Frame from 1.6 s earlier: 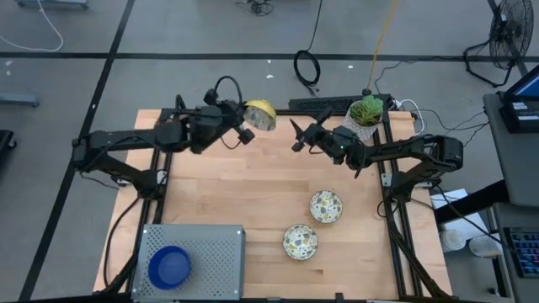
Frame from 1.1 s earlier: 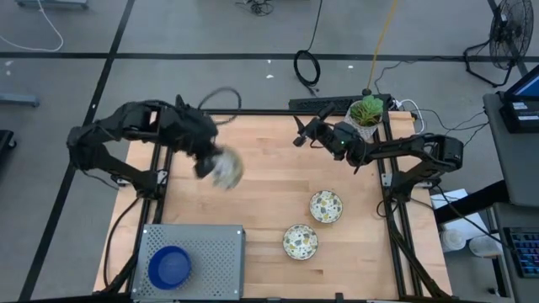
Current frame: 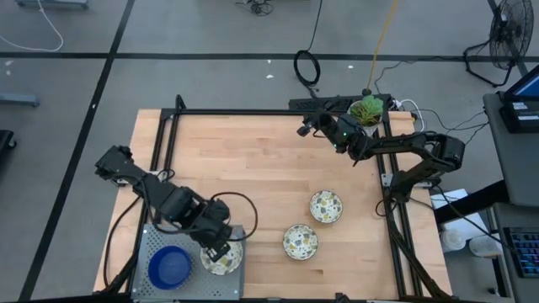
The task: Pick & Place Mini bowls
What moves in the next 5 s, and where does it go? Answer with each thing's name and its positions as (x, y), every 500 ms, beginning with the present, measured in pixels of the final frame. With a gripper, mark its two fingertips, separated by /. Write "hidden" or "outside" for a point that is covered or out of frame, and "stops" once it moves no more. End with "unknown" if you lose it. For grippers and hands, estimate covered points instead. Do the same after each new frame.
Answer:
yellow mini bowl with patterned interior: (221, 254) (217, 250) (212, 245) stops
robot's left gripper: (213, 237)/(213, 238) (208, 235)/(208, 235) (204, 233)/(204, 233) (200, 240)/(201, 240) (203, 235)/(205, 237) (205, 230)/(208, 234) (205, 189)/(206, 195) (195, 142)/(198, 148) (189, 135)/(193, 141) (206, 145)/(208, 151) (210, 134)/(212, 139)
robot's right gripper: (300, 102)/(310, 94) (300, 102)/(310, 94) (300, 103)/(310, 95) (301, 102)/(310, 94) (301, 102)/(310, 94) (301, 102)/(310, 94) (300, 104)/(310, 96) (293, 116)/(301, 107) (286, 134)/(293, 124) (305, 164)/(310, 154) (335, 187)/(341, 178)

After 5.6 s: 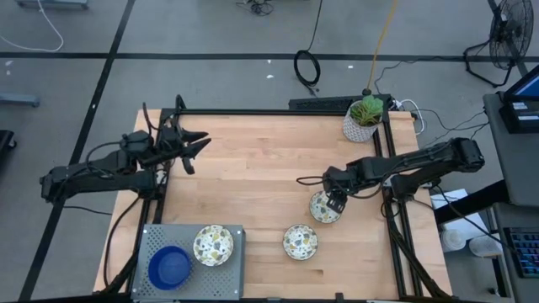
yellow mini bowl with patterned interior: (326, 206) (326, 206) (326, 206) (326, 206) (326, 206) (326, 208) (327, 209) (324, 210) (316, 200) (303, 184) (290, 167)
robot's left gripper: (210, 133)/(212, 139) (210, 131)/(212, 137) (212, 129)/(214, 134) (212, 126)/(214, 131) stops
robot's right gripper: (334, 198)/(339, 189) (331, 201)/(336, 192) (330, 201)/(335, 193) (330, 201)/(335, 192) (331, 200)/(334, 194) (332, 199)/(334, 195) (336, 198)/(337, 196) (333, 197)/(334, 197) (324, 187)/(324, 187) (306, 171)/(306, 171) (297, 155)/(297, 155)

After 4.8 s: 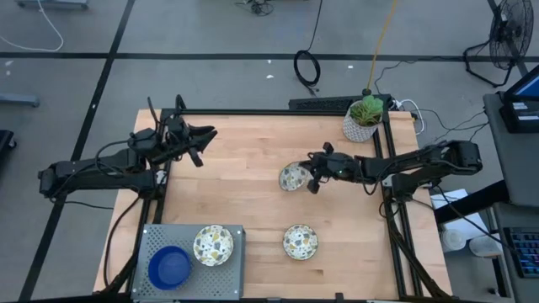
yellow mini bowl with patterned interior: (294, 176) (279, 158) (269, 141) (266, 132) (265, 130) (264, 130) (264, 130) (264, 129) (261, 129) (257, 127) (252, 126)
robot's left gripper: (215, 127)/(217, 131) (216, 126)/(218, 130) (232, 138)/(235, 142) (242, 145)/(244, 151) (245, 137)/(248, 142) (250, 137)/(256, 147) (253, 143)/(257, 152) (247, 136)/(252, 143) (246, 132)/(251, 139) (244, 127)/(248, 131) (241, 123)/(241, 123)
robot's right gripper: (299, 163)/(299, 163) (289, 148)/(289, 148) (279, 129)/(279, 129) (278, 120)/(278, 120) (278, 118)/(278, 118) (278, 118)/(278, 118) (278, 119)/(278, 119) (276, 120)/(276, 120) (274, 122)/(274, 122) (273, 125)/(273, 125) (269, 137)/(269, 137)

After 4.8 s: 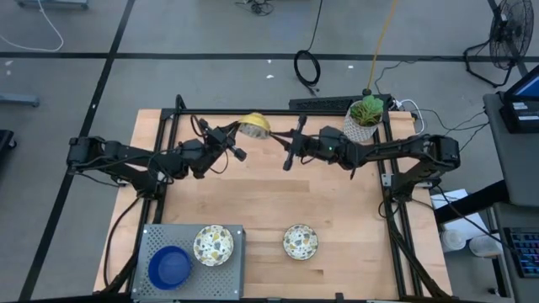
yellow mini bowl with patterned interior: (253, 125) (249, 128) (237, 157) (214, 212) (214, 241) stops
robot's left gripper: (241, 123)/(242, 123) (235, 119)/(235, 119) (230, 139)/(230, 140) (212, 198)/(212, 198) (211, 225)/(211, 225) (203, 228)/(203, 228) (204, 225)/(206, 229) (208, 212)/(210, 218) (216, 146)/(220, 154) (232, 140)/(234, 147) (234, 131)/(236, 137)
robot's right gripper: (269, 136)/(269, 135) (269, 146)/(269, 144) (272, 148)/(273, 141) (273, 146)/(275, 139) (274, 142)/(276, 136) (274, 143)/(276, 136) (274, 143)/(276, 137) (275, 143)/(276, 137) (276, 151)/(277, 145) (284, 178)/(284, 171) (298, 213)/(299, 204)

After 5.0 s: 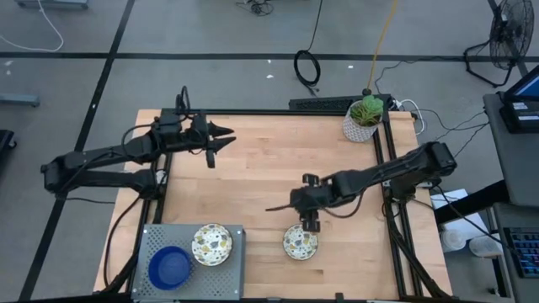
yellow mini bowl with patterned interior: (300, 242) (300, 242) (303, 236) (303, 226) (295, 206) (288, 185) (286, 176) stops
robot's right gripper: (299, 211)/(299, 202) (302, 230)/(302, 220) (305, 226)/(305, 217) (303, 214)/(303, 213) (296, 194)/(296, 192) (291, 172)/(291, 170) (282, 161)/(283, 159) (297, 165)/(300, 158) (295, 175)/(302, 165) (298, 174)/(301, 170) (288, 169)/(288, 169)

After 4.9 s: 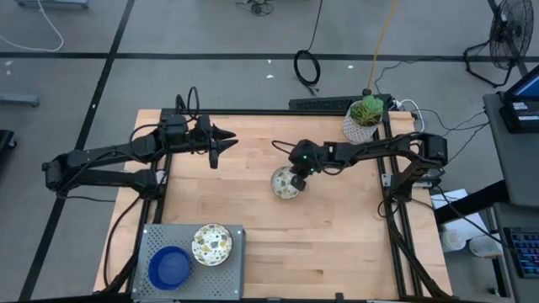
yellow mini bowl with patterned interior: (286, 183) (279, 162) (273, 143) (271, 136) (271, 134) (271, 135) (270, 137) (268, 137) stops
robot's left gripper: (236, 134)/(238, 140) (239, 135)/(241, 140) (252, 144)/(254, 149) (254, 137)/(257, 142) (259, 136)/(262, 141) (257, 135)/(261, 140) stops
robot's right gripper: (291, 169)/(291, 169) (275, 159)/(275, 159) (282, 129)/(282, 129) (279, 124)/(279, 124) (279, 124)/(279, 124) (280, 124)/(280, 124) (279, 125)/(279, 125) (276, 127)/(276, 127) (273, 132)/(273, 132) stops

